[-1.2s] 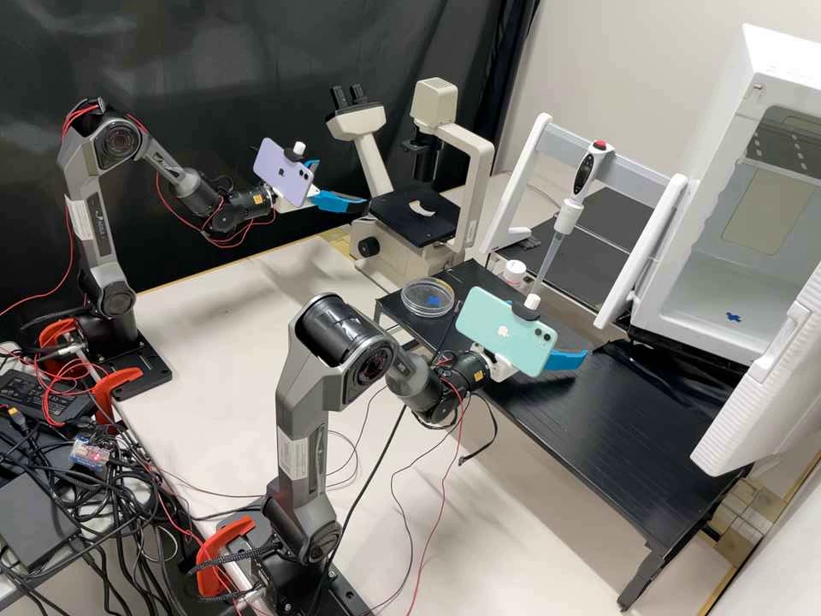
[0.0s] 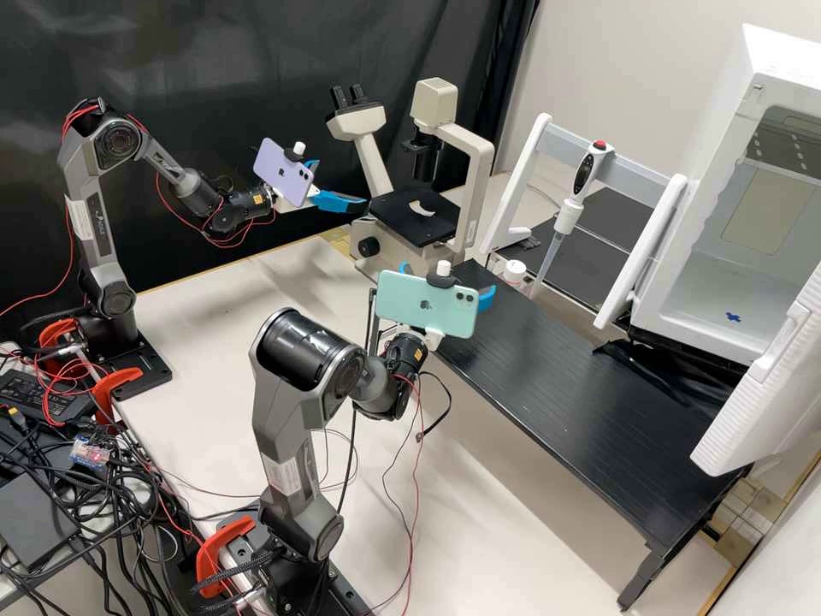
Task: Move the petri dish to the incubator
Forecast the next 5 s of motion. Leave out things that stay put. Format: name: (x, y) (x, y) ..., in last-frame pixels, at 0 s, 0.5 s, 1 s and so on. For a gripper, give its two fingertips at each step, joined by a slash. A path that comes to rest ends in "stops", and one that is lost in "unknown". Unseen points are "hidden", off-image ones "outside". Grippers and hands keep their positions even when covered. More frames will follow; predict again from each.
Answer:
clear petri dish: hidden (427, 298) (427, 298) (427, 298) (427, 298) (427, 298) (429, 297) (432, 296) hidden hidden (725, 350)
robot's right gripper: (490, 295)/(414, 272) (462, 309)/(388, 289) (455, 307)/(408, 292) (471, 311)/(397, 289) (460, 307)/(412, 295) (463, 308)/(415, 296) (465, 310)/(418, 297) (468, 310)/(420, 297) (520, 334)/(473, 313) (636, 375)/(588, 341) (727, 374)/(678, 333)

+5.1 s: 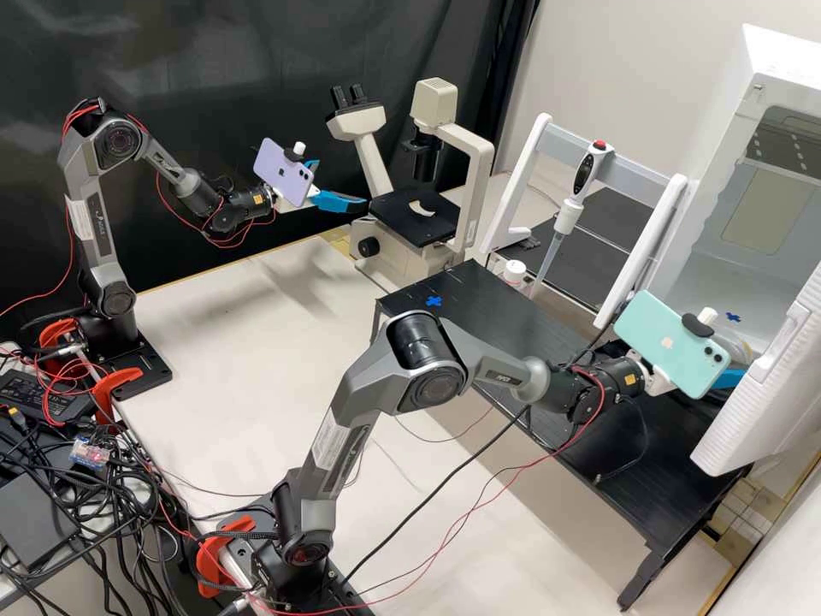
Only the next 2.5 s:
robot's right gripper: (746, 372)/(697, 331) (779, 346)/(731, 307) (784, 338)/(737, 301) (784, 336)/(738, 301) (790, 350)/(718, 296) (781, 365)/(712, 308)

